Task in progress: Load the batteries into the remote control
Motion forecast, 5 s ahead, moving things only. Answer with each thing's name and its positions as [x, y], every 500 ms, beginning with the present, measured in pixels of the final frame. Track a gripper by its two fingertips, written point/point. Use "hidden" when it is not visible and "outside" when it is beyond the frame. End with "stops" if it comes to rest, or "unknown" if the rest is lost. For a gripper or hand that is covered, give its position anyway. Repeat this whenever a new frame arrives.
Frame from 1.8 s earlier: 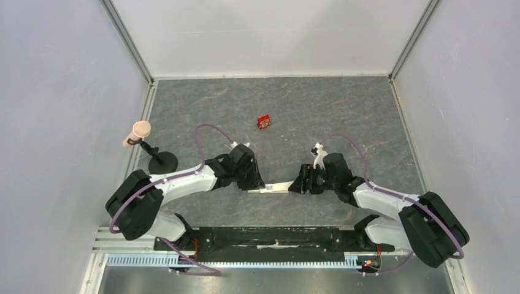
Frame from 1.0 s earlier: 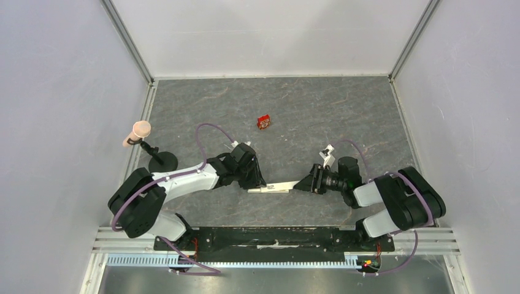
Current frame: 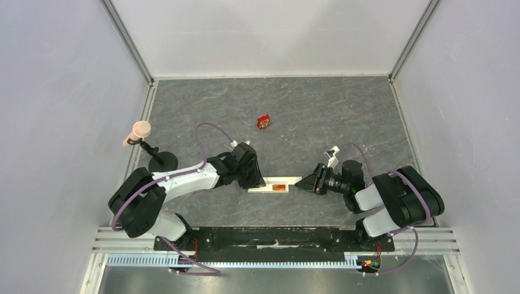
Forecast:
robot's left gripper: [259, 185]/[264, 184] [254, 177]/[262, 175] [255, 175]/[264, 172] [263, 178]/[271, 176] [263, 175]/[271, 173] [264, 170]/[271, 168] [258, 181]/[264, 179] [256, 182]/[263, 181] stops
robot's right gripper: [295, 184]/[298, 186] [297, 175]/[305, 178] [298, 173]/[308, 174] [291, 175]/[301, 176] [291, 172]/[301, 175] [292, 173]/[301, 176] [288, 180]/[297, 183] [287, 181]/[297, 183] [291, 184]/[301, 187] [292, 188]/[298, 191] [292, 184]/[296, 186]

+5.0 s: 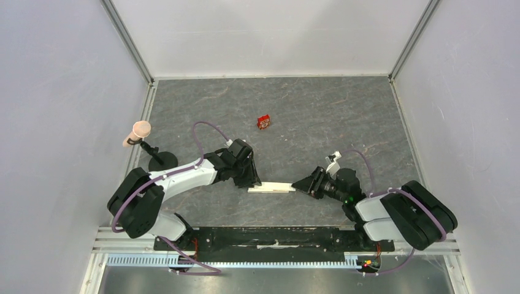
white remote cover: [275, 187] [275, 187] [275, 185] [275, 178] [277, 163] [277, 155] [273, 157] [262, 150] [259, 137] [257, 128] [257, 128]
robot's left gripper: [254, 185]/[260, 183] [254, 185]/[260, 183] [254, 185]/[260, 183] [252, 183]/[261, 180] [255, 162]/[268, 158] [260, 154]/[274, 145] [270, 146]/[270, 146] [260, 138]/[260, 138] [251, 115]/[251, 115] stops
robot's right gripper: [292, 185]/[295, 187] [291, 184]/[297, 186] [288, 188]/[292, 189] [288, 185]/[288, 185] [287, 163]/[288, 163] [289, 160]/[289, 160] [285, 166]/[286, 163] [278, 153]/[291, 140] [276, 138]/[279, 146] [271, 134]/[271, 140] [267, 132]/[267, 136]

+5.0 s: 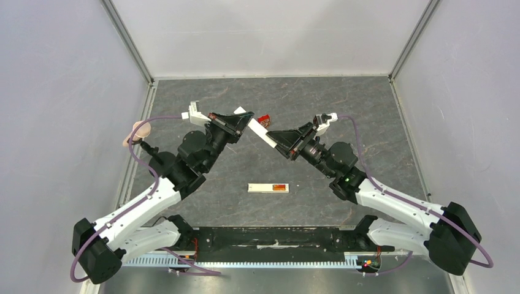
white remote cover: [257, 128] [258, 133] [266, 163] [271, 189] stops
robot's left gripper: [252, 113]/[252, 113] [248, 123]/[253, 114] [226, 161]/[239, 152] [231, 185]/[247, 179] [233, 191]/[248, 185] [234, 191]/[248, 185] [234, 192]/[248, 186] [233, 193]/[248, 187] [233, 191]/[247, 185] [234, 190]/[247, 184] [241, 183]/[254, 179]
robot's right gripper: [267, 133]/[267, 136] [262, 135]/[262, 135] [278, 160]/[279, 160] [280, 187]/[281, 187] [277, 185]/[277, 185] [278, 189]/[279, 189] [277, 185]/[277, 185] [277, 185]/[277, 185] [278, 186]/[278, 186] stops

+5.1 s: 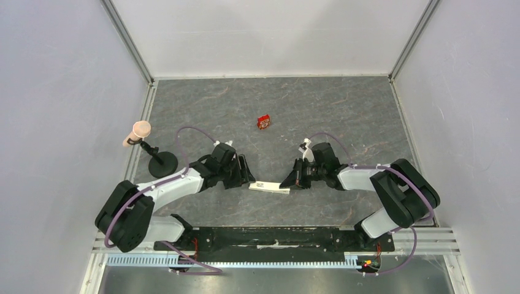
robot's left gripper: [242, 184]/[254, 180] [246, 186]/[256, 183] [250, 186]/[258, 184] [253, 185]/[260, 184] [256, 185]/[262, 184] stops
robot's right gripper: [282, 186]/[282, 186] [282, 185]/[283, 186] [281, 183]/[286, 185] [284, 182]/[290, 184] [291, 181]/[299, 183] [298, 182]/[305, 184] [296, 185]/[300, 185] [294, 185]/[296, 185] stops

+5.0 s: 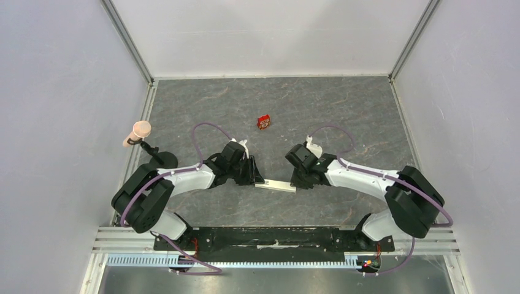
white remote cover: [276, 185] [277, 184] [281, 179] [282, 176] [283, 175] hidden hidden hidden hidden hidden [317, 153]
white remote body with orange batteries: [275, 186] [277, 185] [281, 180] [282, 177] [283, 176] hidden hidden hidden hidden hidden [317, 153]
robot's left gripper: [259, 184]/[264, 183] [258, 184]/[264, 183] [261, 179]/[268, 179] [254, 167]/[264, 167] [239, 168]/[252, 167] [227, 164]/[240, 163] stops
robot's right gripper: [291, 185]/[294, 186] [283, 183]/[295, 186] [281, 169]/[299, 167] [284, 174]/[302, 166] [279, 179]/[286, 162] [284, 177]/[284, 165] [285, 179]/[286, 173] [304, 156]/[308, 151] [314, 155]/[321, 152] [310, 158]/[319, 156] [313, 151]/[326, 148]

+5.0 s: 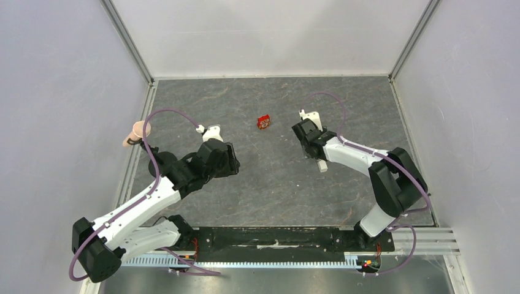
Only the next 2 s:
robot's right gripper: [313, 151]/[326, 148] [317, 155]/[323, 154] [318, 156]/[323, 154] [307, 161]/[315, 158] [296, 155]/[320, 152]

